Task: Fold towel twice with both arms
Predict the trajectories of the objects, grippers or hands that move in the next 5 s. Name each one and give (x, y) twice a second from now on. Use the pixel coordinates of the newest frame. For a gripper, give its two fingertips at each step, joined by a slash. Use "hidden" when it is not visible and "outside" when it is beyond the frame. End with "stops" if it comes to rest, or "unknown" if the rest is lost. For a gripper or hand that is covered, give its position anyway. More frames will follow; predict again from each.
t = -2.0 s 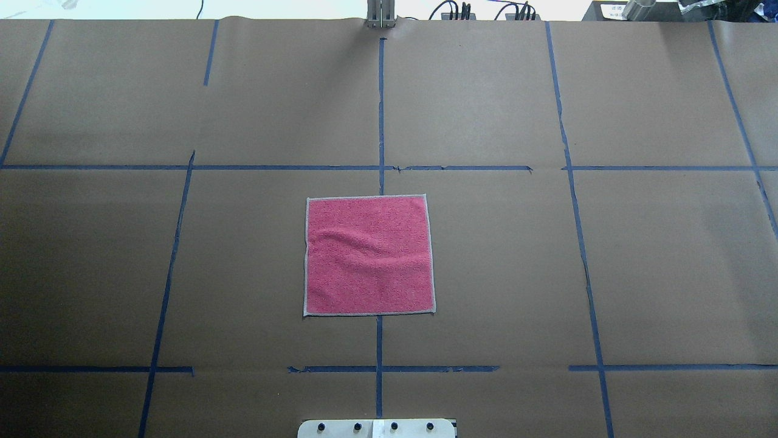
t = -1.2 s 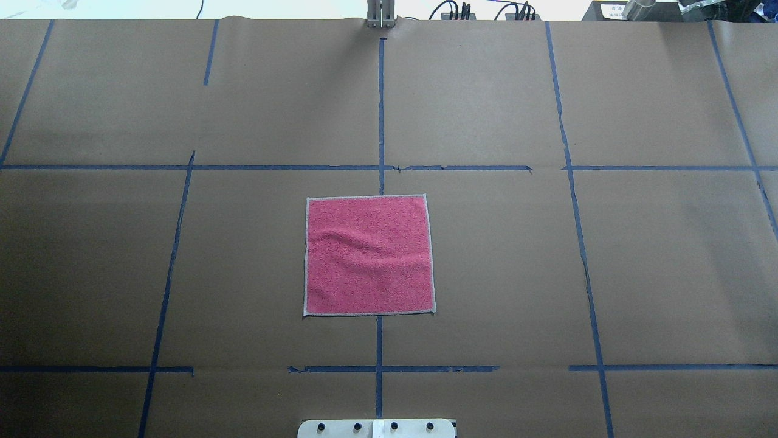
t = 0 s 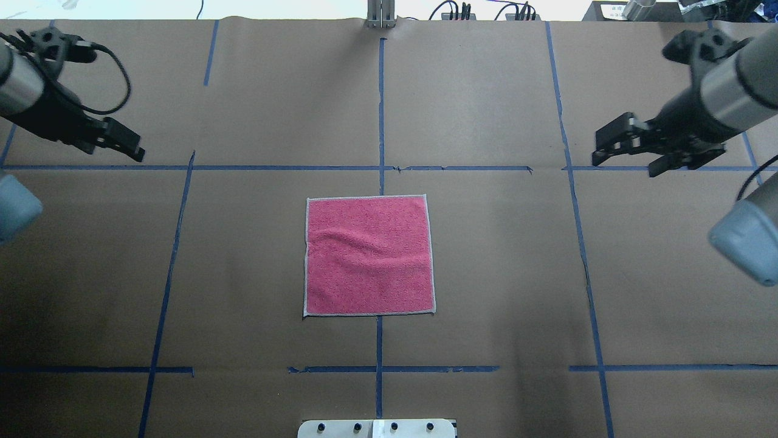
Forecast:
robot's left gripper: (93, 154)/(137, 160) (202, 205)/(250, 203) (264, 270)/(311, 261) (294, 312)/(334, 299) (302, 317)/(332, 306) (299, 317)/(329, 307) (299, 318)/(326, 308) (307, 317)/(320, 312) (315, 314)/(315, 314) stops
robot's right gripper: (597, 162)/(649, 171) (492, 214)/(542, 230) (455, 257)/(497, 276) (440, 267)/(481, 287) (439, 267)/(480, 288) (438, 268)/(480, 289) (438, 268)/(479, 289) (438, 268)/(480, 289) (439, 271)/(481, 292) (433, 273)/(463, 291) (426, 286)/(449, 300)

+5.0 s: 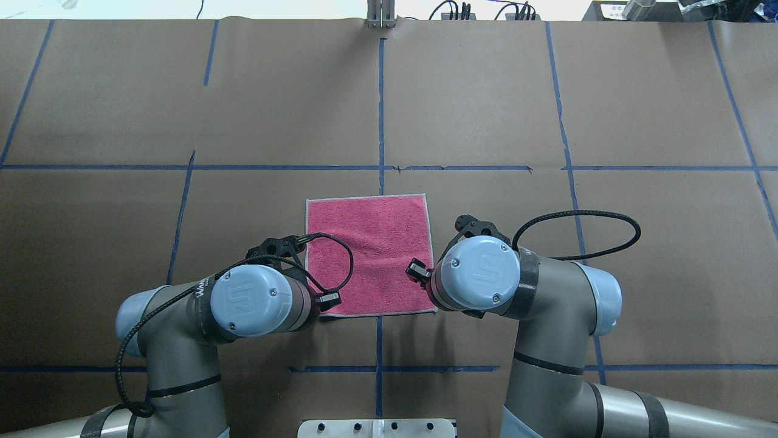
robot's left gripper: (316, 314)/(316, 314) (316, 314)/(317, 314) (317, 314)/(317, 314) (316, 314)/(317, 314) (316, 314)/(317, 314) (316, 314)/(316, 314) (316, 314)/(316, 314) (320, 314)/(320, 314) (319, 304)/(320, 304) (328, 269)/(328, 269) (319, 238)/(320, 238)
robot's right gripper: (426, 286)/(449, 300) (426, 293)/(448, 306) (426, 296)/(446, 308) (422, 299)/(441, 310) (420, 301)/(439, 312) (424, 303)/(439, 312) (430, 306)/(430, 306) (426, 300)/(426, 300) (433, 301)/(433, 301) (439, 274)/(439, 274) (425, 235)/(425, 235)

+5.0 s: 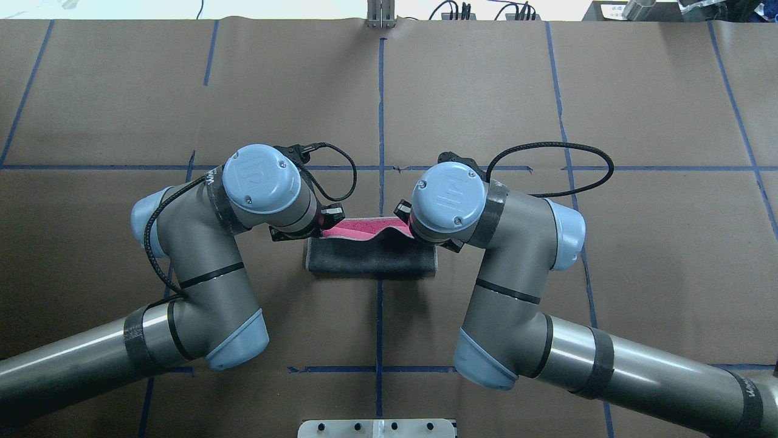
pink and gray towel: (371, 247) (370, 243) (368, 236) (368, 236) (368, 236) (369, 236) (371, 236) (374, 236) (398, 232) (415, 224) (418, 221)
robot's left gripper: (319, 238)/(320, 238) (315, 233)/(316, 233) (294, 212)/(317, 205) (284, 213)/(328, 201) (292, 253)/(335, 242) (301, 269)/(332, 259) (314, 267)/(319, 265) (331, 263)/(332, 262) (391, 243)/(393, 243) (437, 225)/(439, 224) (432, 224)/(461, 214)
robot's right gripper: (425, 235)/(425, 235) (426, 227)/(427, 227) (424, 202)/(444, 213) (425, 178)/(466, 197) (468, 166)/(514, 178) (486, 163)/(533, 174) (487, 163)/(534, 174) (490, 165)/(537, 175) (515, 170)/(563, 177) (546, 166)/(593, 170) (551, 164)/(599, 168)

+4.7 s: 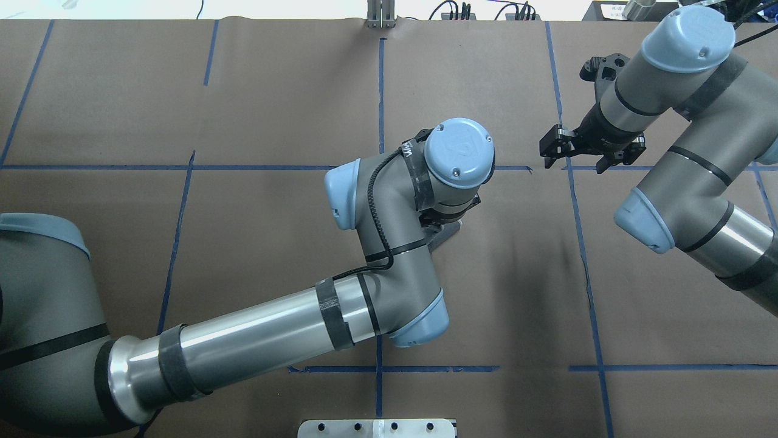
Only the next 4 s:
robot's left gripper: (440, 224)/(445, 223) (424, 220)/(464, 207) (350, 187)/(396, 184) (190, 141)/(235, 152) outside/(41, 139) outside outside stops
robot's right gripper: (549, 165)/(596, 169) (556, 162)/(604, 165) (625, 153)/(671, 148) (762, 172)/outside outside outside stops

